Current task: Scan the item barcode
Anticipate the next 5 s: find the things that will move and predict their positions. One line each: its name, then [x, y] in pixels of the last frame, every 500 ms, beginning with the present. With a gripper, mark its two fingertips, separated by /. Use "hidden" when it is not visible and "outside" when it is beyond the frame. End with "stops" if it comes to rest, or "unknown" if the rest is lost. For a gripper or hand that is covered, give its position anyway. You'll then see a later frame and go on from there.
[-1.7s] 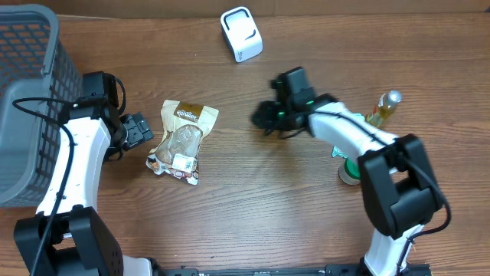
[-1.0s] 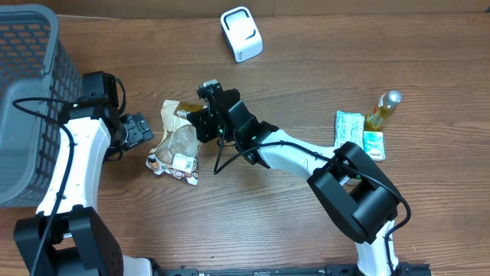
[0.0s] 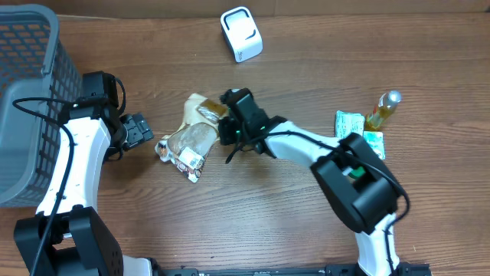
beige and brown snack pouch: [194, 136] [197, 135] [201, 134] [208, 137] [226, 145] [239, 157] [239, 157] [238, 156] stops
robot's right gripper: [224, 129]/[224, 129] [258, 135]/[258, 135] [213, 107]/[213, 107] [225, 127]/[225, 127] [249, 152]/[249, 152] [239, 148]/[263, 141] [241, 154]/[272, 144] [235, 155]/[266, 145] [240, 144]/[273, 135] [240, 136]/[273, 129] [240, 136]/[273, 129]

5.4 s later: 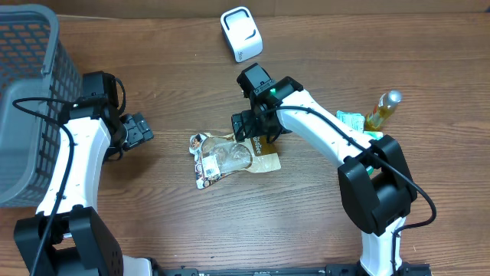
robot's left gripper: [107, 155]/[142, 137] [107, 156]/[142, 137] [107, 156]/[142, 137] [107, 156]/[142, 137] [107, 156]/[142, 137] [107, 156]/[142, 137] [107, 156]/[142, 137] [107, 155]/[142, 137] [102, 155]/[139, 140] [134, 143]/[164, 126] [195, 142]/[195, 142]
robot's right gripper: [240, 136]/[273, 129] [240, 136]/[273, 129] [240, 136]/[273, 129] [240, 136]/[273, 129] [240, 136]/[273, 129] [240, 136]/[273, 129] [240, 135]/[273, 128] [249, 125]/[281, 122] [255, 126]/[287, 125] [257, 133]/[290, 129] [259, 135]/[291, 130]

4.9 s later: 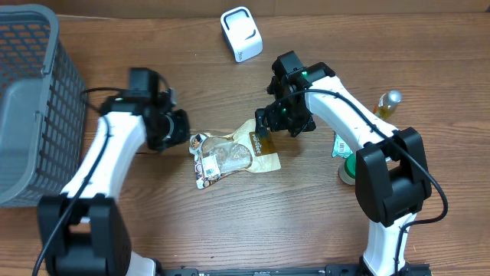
beige and brown snack pouch: [234, 154] [236, 152] [236, 151] [232, 155] [226, 159] [223, 147] [223, 111] [223, 75] [226, 31] [229, 4] [231, 5]
robot's left gripper: [188, 137]/[188, 137] [197, 151]/[197, 151] [197, 152]/[197, 152] [197, 151]/[197, 151] [197, 151]/[197, 151] [196, 151]/[196, 151] [177, 115]/[184, 113] [117, 98]/[151, 81] stops
robot's right gripper: [259, 135]/[291, 130] [252, 136]/[282, 132] [239, 141]/[260, 139] [236, 140]/[252, 139] [221, 150]/[236, 147] [221, 151]/[233, 148] [232, 141]/[237, 140] [222, 80]/[226, 77] [236, 14]/[239, 9] [239, 21]/[241, 17] [241, 19]/[242, 15]

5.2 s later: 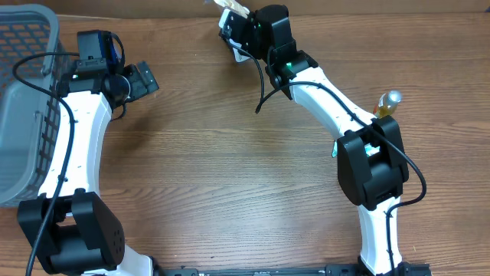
beige and brown snack pouch: [232, 5] [236, 17] [240, 28] [246, 55] [260, 134] [266, 162] [256, 161] stops
robot's left gripper: [116, 98]/[150, 81] [116, 98]/[150, 81] [116, 98]/[150, 81] [116, 98]/[150, 81] [116, 98]/[150, 81] [116, 98]/[150, 81] [116, 98]/[150, 81] [116, 98]/[150, 81] [116, 98]/[150, 81] [105, 89]/[141, 70] [43, 97]/[95, 75]
robot's right gripper: [242, 23]/[243, 19] [241, 32]/[243, 28] [237, 28]/[240, 24] [241, 52]/[244, 50] [257, 129]/[260, 128] [266, 152]/[269, 152] [264, 132]/[295, 121] [264, 109]/[297, 100] stops

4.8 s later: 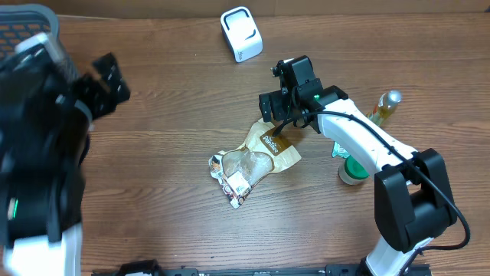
robot's left gripper: [64, 82]/[110, 60] [48, 137]/[101, 117] [63, 191]/[111, 168] [36, 163]/[94, 156] [47, 169]/[109, 173] [81, 152]/[131, 151] [105, 158]/[145, 149] [110, 167]/[151, 158] stops

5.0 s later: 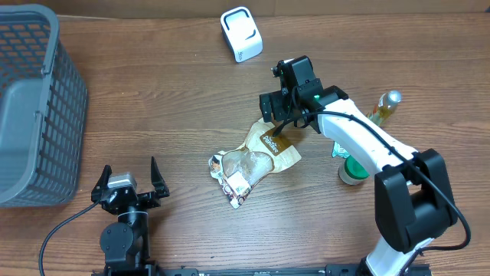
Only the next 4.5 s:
robot's right gripper: [264, 107]/[297, 98] [288, 69]/[331, 59] [393, 108]/[448, 112] [386, 160]/[435, 165] [416, 156]/[474, 156] [380, 152]/[432, 144] [348, 154]/[388, 151] stops

